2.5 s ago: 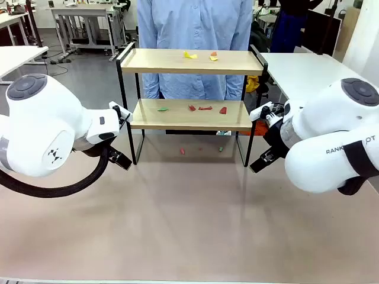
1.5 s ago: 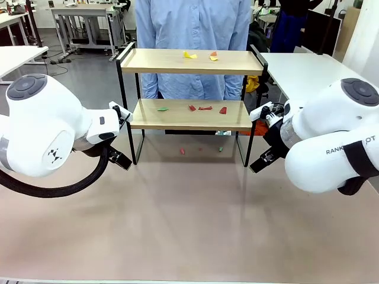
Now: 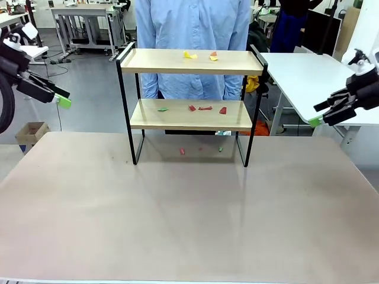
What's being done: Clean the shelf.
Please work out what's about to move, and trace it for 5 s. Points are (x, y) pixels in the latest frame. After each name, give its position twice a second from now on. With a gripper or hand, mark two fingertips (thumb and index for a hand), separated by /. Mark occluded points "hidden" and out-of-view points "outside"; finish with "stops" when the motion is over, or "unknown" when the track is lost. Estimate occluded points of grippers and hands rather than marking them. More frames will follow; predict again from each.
teal microfiber duster: hidden hidden hidden hidden hidden hidden hidden hidden (231, 95) (236, 93) (264, 81)
robot's left gripper: (68, 107)/(68, 97) (69, 106)/(69, 97) (51, 92)/(58, 87) (45, 97)/(54, 86) (51, 112)/(58, 97) (52, 112)/(59, 97) (56, 115)/(63, 100) (55, 114)/(63, 99) (51, 112)/(59, 97) stops
robot's right gripper: (313, 112)/(308, 125) (317, 111)/(311, 124) (323, 90)/(322, 98) (319, 96)/(325, 104) (314, 99)/(320, 107) (315, 98)/(321, 107) (312, 103)/(318, 111) stops

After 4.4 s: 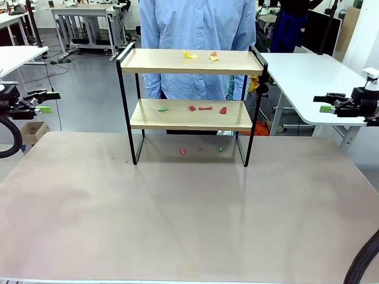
teal microfiber duster: (231, 95) (258, 85) (287, 66) (286, 60) (280, 59) (277, 57) (274, 56) stops
human hand on the right: outside outside (301, 62)/(302, 79) (294, 60)/(295, 78) (287, 58)/(289, 76) (284, 57)/(286, 75) (281, 56)/(284, 74) stops
robot's right gripper: (313, 101)/(320, 109) (313, 101)/(320, 109) (313, 101)/(320, 109) (313, 101)/(320, 109) (313, 101)/(320, 109) (339, 74)/(339, 82) (352, 36)/(341, 43) (346, 35)/(331, 42) (350, 34)/(335, 41) (335, 32)/(311, 34) (316, 43)/(290, 40)

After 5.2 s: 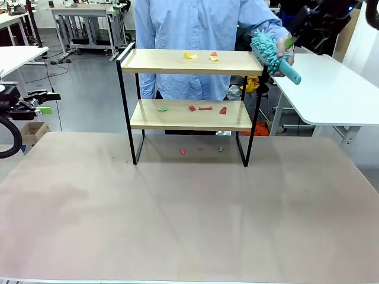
teal microfiber duster: (273, 56) (272, 56) (273, 55) (273, 55) (274, 55) (273, 55) (273, 57) (273, 59) (274, 61) (293, 72) (324, 100)
robot's right gripper: (311, 49)/(285, 49) (306, 66)/(279, 67) (303, 72)/(277, 73) (299, 73)/(280, 74) (295, 76)/(283, 76) (292, 77)/(288, 77) (292, 80)/(289, 80) (292, 79)/(288, 80) (292, 79)/(288, 80) (319, 84)/(315, 85) outside

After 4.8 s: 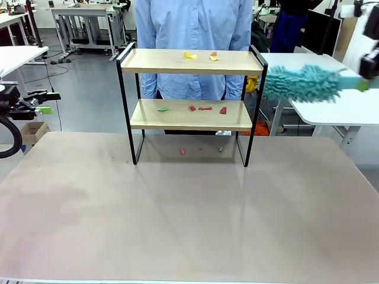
teal microfiber duster: (320, 83) (330, 125) (303, 170) (294, 193) (293, 193) (293, 194) (293, 194) (293, 194) (274, 164) (240, 125) (209, 109)
human hand on the right: outside outside outside outside outside outside (179, 99)/(171, 103) (179, 99)/(171, 103) (179, 99)/(171, 103) (192, 96)/(187, 100) (217, 89)/(220, 93)
robot's right gripper: (366, 91)/(362, 92) outside (365, 148)/(368, 151) (351, 165)/(354, 168) (352, 164)/(355, 166) (352, 164)/(355, 166) (352, 164)/(355, 166) (352, 164)/(355, 166) (336, 155)/(338, 158) (285, 126)/(282, 126) (228, 131)/(224, 131)

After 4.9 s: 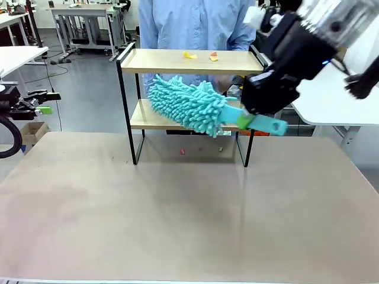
teal microfiber duster: (210, 109) (203, 111) (183, 106) (166, 105) (154, 104) (149, 107) (146, 112) (150, 112) (188, 115) (229, 116) (244, 116)
small red paper scrap: hidden hidden hidden (192, 108) (192, 108) (192, 108) (192, 108) (192, 108) hidden hidden (258, 150)
thin red paper strip: hidden hidden hidden (205, 108) (205, 108) (205, 108) (205, 108) hidden hidden hidden (249, 148)
wedge-shaped red paper scrap: hidden (223, 111) hidden hidden (223, 111) (223, 111) (223, 111) (223, 111) (223, 111) hidden (266, 151)
robot's right gripper: (235, 130)/(231, 130) (230, 131)/(225, 131) (198, 128)/(192, 128) (166, 122)/(160, 122) (153, 121)/(148, 121) (145, 129)/(141, 129) (144, 137)/(139, 136) (151, 138)/(147, 137) (189, 143)/(185, 142) (234, 145)/(230, 144) (247, 145)/(243, 144)

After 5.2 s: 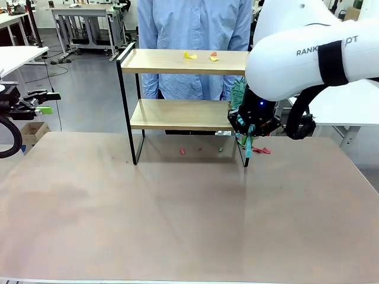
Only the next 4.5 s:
teal microfiber duster: (243, 116) (227, 104) (220, 121) (261, 168) (289, 195) (287, 196) stops
human hand on the right: outside outside outside outside outside outside (198, 82)/(201, 89) (179, 56)/(175, 60) (165, 42)/(157, 45) (165, 47)/(155, 51)
robot's right gripper: (246, 146)/(242, 145) (239, 126)/(235, 126) (253, 151)/(251, 152) (316, 191)/(316, 194) (348, 195)/(349, 198) stops

